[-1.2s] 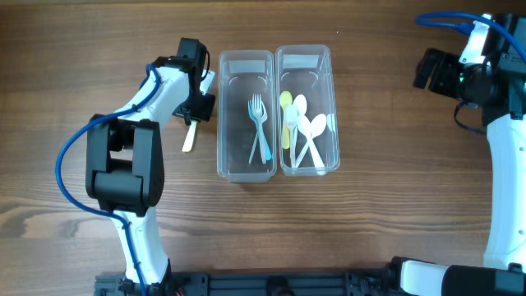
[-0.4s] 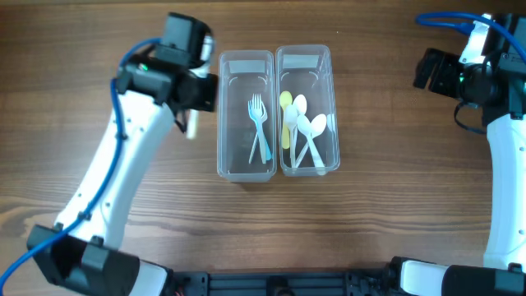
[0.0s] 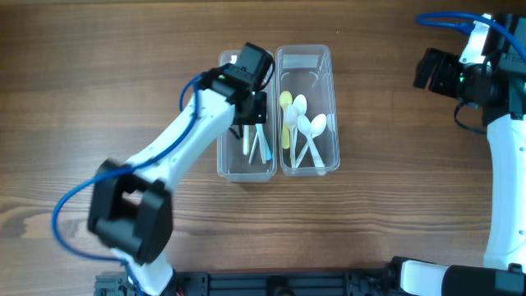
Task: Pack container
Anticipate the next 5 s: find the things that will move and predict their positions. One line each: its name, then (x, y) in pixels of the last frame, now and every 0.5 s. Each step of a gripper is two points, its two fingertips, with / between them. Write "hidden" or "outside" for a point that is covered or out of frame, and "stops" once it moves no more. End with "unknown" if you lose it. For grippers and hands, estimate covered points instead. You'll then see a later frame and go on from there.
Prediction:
left gripper: (242, 120)/(252, 121) (195, 90)/(227, 93) (116, 87)/(149, 81) (92, 89)/(123, 80) (92, 89)/(123, 80) (92, 89)/(123, 80) (92, 89)/(123, 80) (92, 89)/(123, 80) (73, 89)/(109, 72) (36, 89)/(81, 58) (37, 112)/(82, 76)
right gripper: (416, 84)/(429, 52) (416, 84)/(429, 52) (416, 84)/(429, 52) (416, 84)/(429, 52) (424, 78)/(435, 46) (419, 100)/(467, 111) (398, 140)/(447, 146) (390, 148)/(434, 155) stops

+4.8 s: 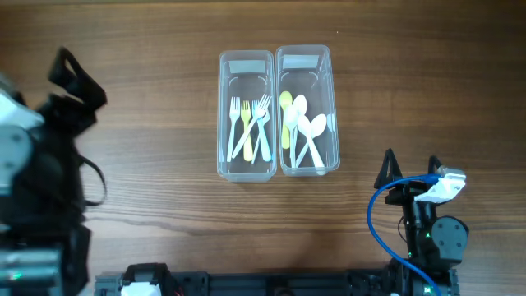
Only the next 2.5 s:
left gripper: (12, 89)/(63, 49) (87, 157)/(120, 130) (118, 174)/(147, 152) stops

